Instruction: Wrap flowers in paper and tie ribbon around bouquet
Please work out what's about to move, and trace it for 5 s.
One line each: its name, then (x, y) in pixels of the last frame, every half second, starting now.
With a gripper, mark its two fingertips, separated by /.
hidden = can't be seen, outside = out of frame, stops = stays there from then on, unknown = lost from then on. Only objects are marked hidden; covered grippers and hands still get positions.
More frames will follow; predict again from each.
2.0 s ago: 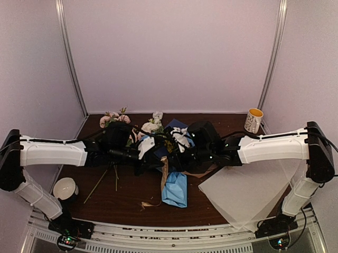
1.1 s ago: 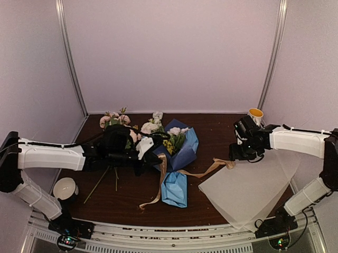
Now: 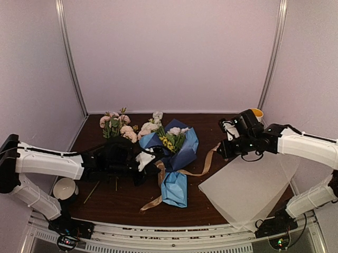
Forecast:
tan ribbon: (177, 174) (165, 174) (160, 176) (159, 180) (158, 182) (158, 183) (157, 184) (156, 183) (156, 182) (157, 182) (161, 181)
robot's left gripper: (160, 170)/(160, 170) (158, 177)/(158, 177) (156, 176)/(156, 176) (155, 175)/(155, 175) (156, 175)/(156, 175) (156, 175)/(156, 175) (156, 175)/(156, 175) (140, 161)/(151, 176) (133, 163)/(141, 167) (135, 174)/(135, 174) (155, 167)/(155, 167)
robot's right gripper: (217, 151)/(217, 151) (171, 141)/(171, 141) (131, 141)/(131, 141) (127, 152)/(133, 150) (139, 150)/(147, 146) (151, 167)/(156, 163) (156, 170)/(156, 170) (159, 169)/(159, 169) (160, 169)/(160, 169) (161, 168)/(161, 168) (164, 159)/(164, 158)

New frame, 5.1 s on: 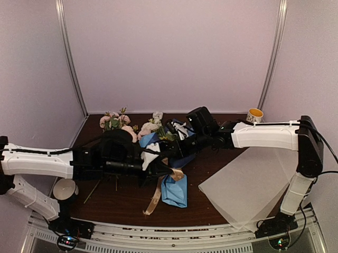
tan ribbon: (163, 180) (174, 184) stops
robot's left gripper: (171, 171)/(171, 171) (214, 181)/(214, 191) (184, 157)/(187, 174) (156, 153)/(164, 163) (169, 158)/(169, 158) (165, 161)/(166, 161) (164, 162)/(164, 162) (163, 164)/(163, 164) (149, 161)/(157, 169) (149, 150)/(156, 171) (164, 162)/(166, 182)
robot's right gripper: (165, 155)/(165, 155) (165, 151)/(166, 151) (166, 153)/(166, 153) (165, 152)/(165, 152) (164, 152)/(164, 152) (171, 164)/(173, 163) (169, 170)/(175, 165) (174, 170)/(174, 170) (173, 172)/(173, 172) (173, 170)/(173, 170) (173, 168)/(173, 168)

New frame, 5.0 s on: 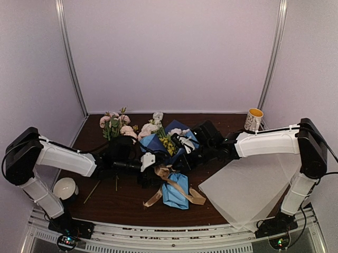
robot's left gripper: (164, 162)/(166, 182) (166, 161)/(168, 175) (167, 160)/(170, 167) (166, 163)/(168, 167) (166, 162)/(167, 165) (166, 166)/(166, 166) (166, 168)/(166, 169) (166, 169)/(166, 169) (166, 169)/(166, 169) (165, 172)/(165, 172) (166, 168)/(166, 168)
robot's right gripper: (173, 168)/(173, 168) (173, 168)/(173, 168) (170, 170)/(170, 170) (172, 168)/(174, 167) (174, 167)/(175, 167) (171, 163)/(172, 162) (170, 167)/(171, 166) (169, 164)/(171, 163) (169, 162)/(172, 161) (167, 158)/(171, 157) (170, 169)/(172, 168)

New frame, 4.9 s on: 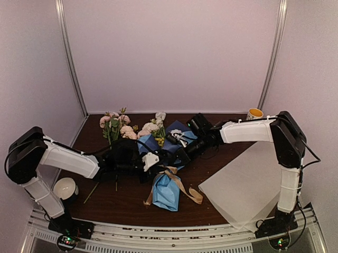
tan ribbon: (174, 184) (174, 184) (173, 184) (172, 183) (172, 182) (172, 182) (172, 182) (172, 182) (170, 181) (169, 180) (168, 178)
robot's left gripper: (165, 169)/(165, 169) (166, 168)/(166, 168) (165, 168)/(165, 168) (165, 165)/(167, 171) (155, 159)/(160, 172) (153, 167)/(156, 173) (156, 166)/(159, 176) (157, 170)/(158, 170) (150, 177)/(150, 177) (145, 180)/(145, 180) (144, 181)/(144, 181)
robot's right gripper: (170, 166)/(171, 165) (168, 171)/(170, 171) (166, 173)/(167, 172) (167, 172)/(167, 172) (169, 171)/(169, 171) (169, 171)/(170, 171) (170, 171)/(170, 171) (172, 171)/(172, 171) (181, 172)/(181, 172) (185, 167)/(185, 167) (192, 171)/(192, 171)

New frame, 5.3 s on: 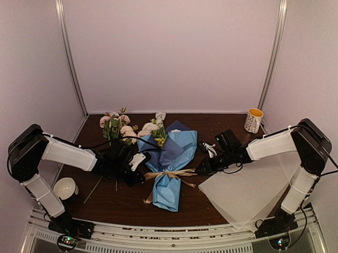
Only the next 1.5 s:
robot's left gripper: (144, 179)/(144, 179) (144, 181)/(144, 181) (146, 181)/(146, 181) (136, 171)/(146, 183)
robot's right gripper: (196, 172)/(196, 172) (202, 175)/(202, 175) (204, 176)/(204, 176) (202, 162)/(215, 162)

